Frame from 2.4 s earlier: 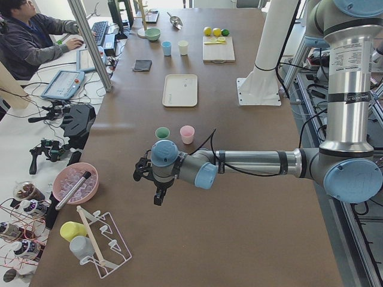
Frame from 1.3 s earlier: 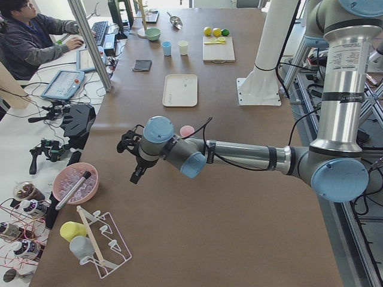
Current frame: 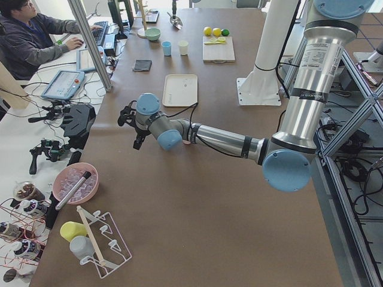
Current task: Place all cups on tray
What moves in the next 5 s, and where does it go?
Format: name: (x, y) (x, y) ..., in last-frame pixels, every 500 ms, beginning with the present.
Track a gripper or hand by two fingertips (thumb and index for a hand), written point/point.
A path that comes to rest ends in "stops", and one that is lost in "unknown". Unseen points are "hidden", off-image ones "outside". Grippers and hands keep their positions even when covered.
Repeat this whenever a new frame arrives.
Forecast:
green cup: hidden hidden (164, 137) (164, 135) (165, 129) (168, 112) (170, 95) stops
robot's left gripper: (138, 147)/(146, 131) (151, 142)/(157, 129) (157, 145)/(161, 137) (161, 140)/(161, 139) (161, 131)/(161, 131) (165, 107)/(165, 107) (168, 96)/(168, 96) (169, 96)/(169, 95) (168, 95)/(170, 89) (161, 101)/(166, 89) (159, 107)/(165, 95)
robot's right gripper: (174, 20)/(174, 14) (174, 24)/(174, 19) (174, 24)/(174, 19) (174, 24)/(174, 19) (174, 24)/(174, 19) (174, 24)/(174, 19) (174, 24)/(174, 19) (175, 25)/(175, 19) (174, 26)/(174, 20) (169, 31)/(169, 25) (166, 40)/(167, 35)

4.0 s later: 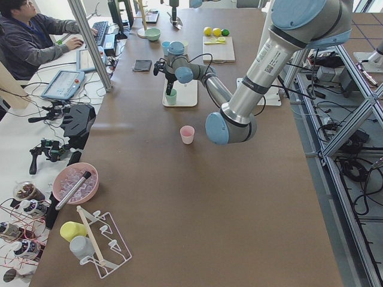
blue cup: (166, 48) hidden hidden hidden hidden (166, 52) (170, 62) (174, 71) (175, 75) stops
robot's left gripper: (168, 95)/(170, 89) (161, 101)/(166, 89) (159, 107)/(165, 95) (158, 107)/(165, 95) (158, 108)/(165, 96) (161, 116)/(166, 103) (169, 136)/(175, 123) (170, 143)/(176, 130) (171, 144)/(176, 131) (177, 148)/(181, 134) (183, 144)/(185, 130)
robot's right gripper: (174, 26)/(174, 20) (169, 31)/(169, 25) (166, 40)/(167, 35) (168, 44)/(168, 39) (168, 44)/(168, 44) (163, 47)/(163, 47) (169, 58)/(169, 58) (177, 70)/(177, 69) (174, 71)/(176, 68) (170, 59)/(172, 53) (173, 45)/(174, 39)

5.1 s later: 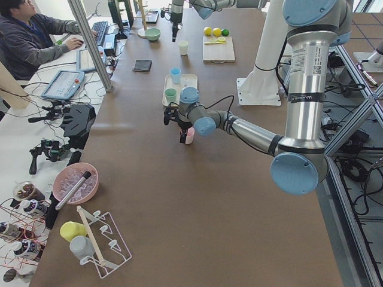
pink cup: (187, 135) (186, 126) (184, 118) (183, 110) (185, 102) (187, 94) stops
hand on the right: (90, 32)/(97, 33) (91, 31)/(99, 30) (92, 30)/(101, 28) stops
robot's left gripper: (182, 143)/(184, 130) (183, 141)/(184, 134) (185, 132)/(185, 132) (181, 112)/(181, 111) (185, 98)/(185, 98) (187, 95)/(187, 95) (183, 92)/(183, 86) (175, 89)/(177, 77) (174, 89)/(176, 77) (173, 89)/(175, 78) (170, 91)/(173, 80)
robot's right gripper: (174, 43)/(174, 37) (176, 40)/(176, 34) (178, 39)/(178, 32) (181, 36)/(180, 29) (183, 34)/(182, 28) (183, 34)/(183, 27) (183, 35)/(182, 28) (181, 40)/(180, 34) (183, 43)/(183, 38) (183, 43)/(183, 42) (181, 45)/(181, 45)

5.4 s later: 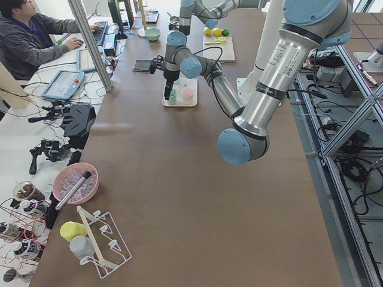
robot's left gripper: (167, 100)/(170, 88) (161, 109)/(166, 97) (161, 110)/(165, 99) (156, 126)/(162, 114) (153, 168)/(162, 152) (166, 212)/(172, 190) (176, 224)/(180, 201) (181, 222)/(184, 198) stops
robot's right gripper: (182, 55)/(182, 54) (189, 66)/(189, 66) (190, 69)/(191, 67) (181, 60)/(183, 54) (175, 40)/(175, 35) (177, 18)/(175, 12) (188, 10)/(187, 4) stops

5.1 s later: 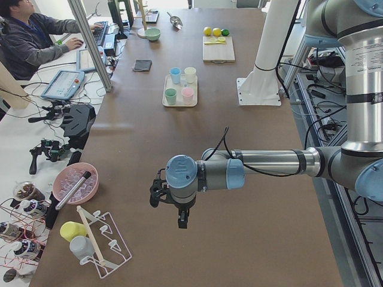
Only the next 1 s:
hand on the right: (93, 29)/(102, 26) (76, 18)/(82, 16) (63, 10)/(67, 9)

